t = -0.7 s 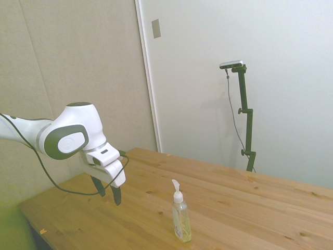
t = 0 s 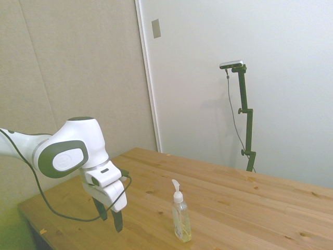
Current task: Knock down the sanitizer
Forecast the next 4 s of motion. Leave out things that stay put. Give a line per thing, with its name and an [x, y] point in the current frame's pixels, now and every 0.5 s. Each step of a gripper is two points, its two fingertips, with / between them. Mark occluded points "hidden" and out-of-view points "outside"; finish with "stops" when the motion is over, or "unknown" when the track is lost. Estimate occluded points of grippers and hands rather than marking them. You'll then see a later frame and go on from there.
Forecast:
clear sanitizer pump bottle: [181, 216] [181, 216] [181, 216] [182, 215] [184, 215] [213, 221] [219, 222] stops
robot gripper: [105, 220]/[119, 231] [122, 221]/[134, 232] [140, 223]/[148, 232] [157, 221]/[161, 227] [173, 219]/[174, 220] [194, 221]/[195, 222] [205, 218]/[206, 219] [194, 215]/[195, 216] [184, 214]/[186, 215]

